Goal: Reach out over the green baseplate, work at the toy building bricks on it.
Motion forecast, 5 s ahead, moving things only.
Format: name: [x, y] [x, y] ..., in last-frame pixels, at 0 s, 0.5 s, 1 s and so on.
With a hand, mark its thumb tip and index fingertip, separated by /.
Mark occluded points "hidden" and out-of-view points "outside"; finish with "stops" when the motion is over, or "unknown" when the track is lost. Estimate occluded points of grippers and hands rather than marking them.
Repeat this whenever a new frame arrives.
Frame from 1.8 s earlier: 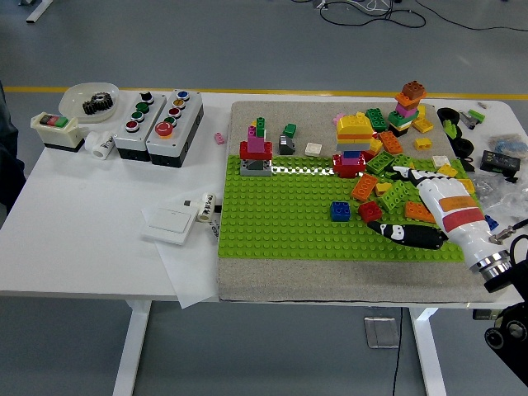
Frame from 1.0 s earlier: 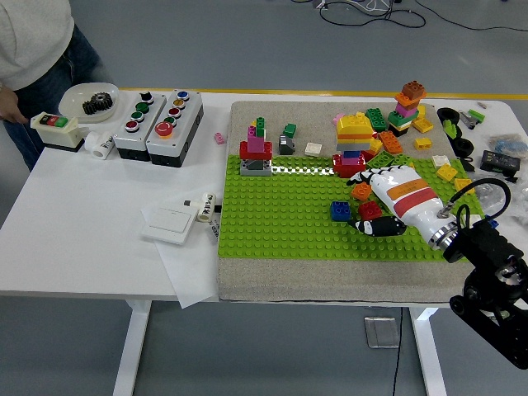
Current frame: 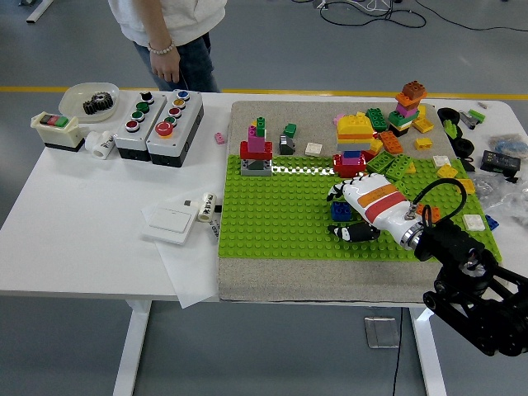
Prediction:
blue square brick: [340, 211] [340, 212] [341, 212] [339, 212] [338, 213] [341, 222] [346, 237] [349, 243] stops
white robot hand: [328, 229]/[328, 199] [334, 226]/[336, 200] [339, 224]/[343, 201] [338, 223]/[343, 201] [336, 223]/[341, 202] [340, 232]/[344, 212] [346, 247]/[350, 226] [348, 253]/[353, 232] [349, 251]/[353, 230] [350, 252]/[353, 228] [349, 252]/[348, 227]
human hand on the left: [177, 81]/[169, 82] [230, 88]/[223, 91] [277, 92]/[270, 97] [280, 72]/[276, 80] outside outside outside outside outside outside outside

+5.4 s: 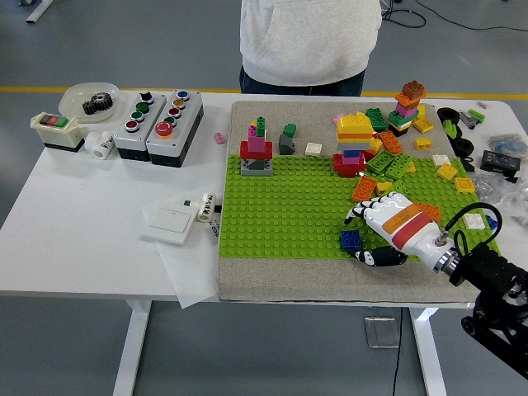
white robot hand: [346, 251]/[346, 223] [346, 249]/[346, 219] [347, 252]/[346, 221] [342, 248]/[342, 216] [337, 270]/[337, 235] [347, 272]/[347, 238] [349, 272]/[351, 238] [350, 272]/[352, 239] [351, 272]/[352, 239] [348, 265]/[352, 236] [347, 263]/[351, 235]

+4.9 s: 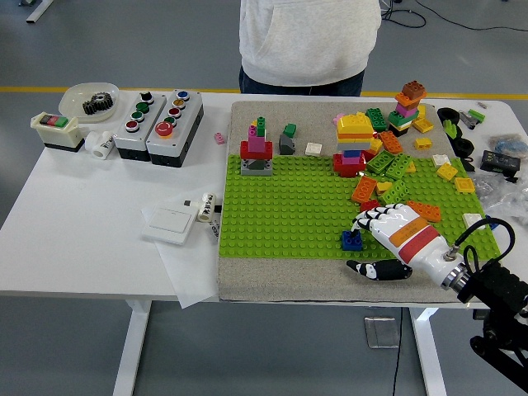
white robot hand: [347, 263]/[351, 234] [346, 264]/[351, 236] [346, 266]/[351, 238] [346, 267]/[351, 238] [351, 247]/[356, 219] [372, 219]/[374, 189] [376, 221]/[370, 188] [373, 223]/[370, 194] [375, 221]/[374, 197] [374, 221]/[373, 198] [371, 221]/[370, 197]

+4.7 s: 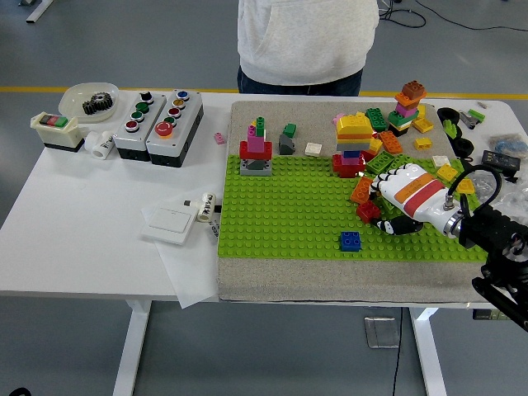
red square brick: [368, 212] [368, 212] [368, 212] [369, 213] [370, 214] [370, 215] [365, 213] [369, 213] [385, 221] [397, 228] [393, 232]
white robot hand: [371, 221]/[371, 198] [371, 221]/[369, 197] [367, 224]/[361, 196] [368, 225]/[364, 201] [366, 224]/[366, 202] [365, 224]/[368, 203] [361, 222]/[363, 202] [365, 222]/[367, 202] [380, 230]/[383, 209] [393, 238]/[395, 214] [396, 247]/[389, 208]

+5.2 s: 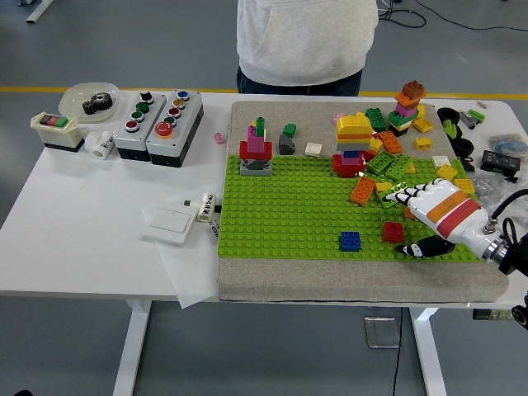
white robot hand: [395, 248]/[384, 199] [410, 218]/[417, 181] [412, 218]/[423, 194] [412, 221]/[424, 199] [411, 220]/[422, 200] [411, 221]/[422, 203] [409, 219]/[422, 205] [409, 216]/[420, 203] [409, 210]/[417, 200] [407, 218]/[414, 202] [417, 227]/[426, 203]

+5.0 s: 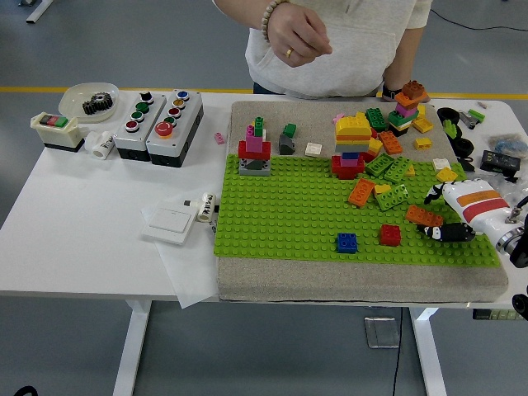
long orange brick: [424, 217] [424, 217] [423, 218] [422, 219] [419, 219] [417, 214] [408, 206] [373, 214] [354, 226] [349, 232] [346, 235]
white robot hand: [417, 227]/[426, 203] [417, 228]/[426, 206] [417, 229]/[426, 209] [416, 229]/[426, 211] [414, 228]/[424, 211] [412, 222]/[422, 207] [403, 214]/[413, 199] [370, 224]/[377, 205] [352, 237]/[356, 216] [348, 243]/[350, 223] [346, 246]/[347, 225]
human hand on the left: [328, 41]/[330, 51] [378, 171]/[379, 187] [388, 227]/[392, 243] [388, 232]/[391, 251] [386, 234]/[392, 254] [312, 124]/[312, 139] [235, 117]/[231, 133] [230, 149]/[221, 163] [232, 155]/[223, 168] [231, 154]/[222, 167] [225, 87]/[224, 101]
human hand on the right: outside outside outside outside outside outside [441, 80]/[459, 79] [441, 140]/[463, 151] [442, 158]/[463, 169] [459, 126]/[471, 134] [398, 75]/[415, 80]

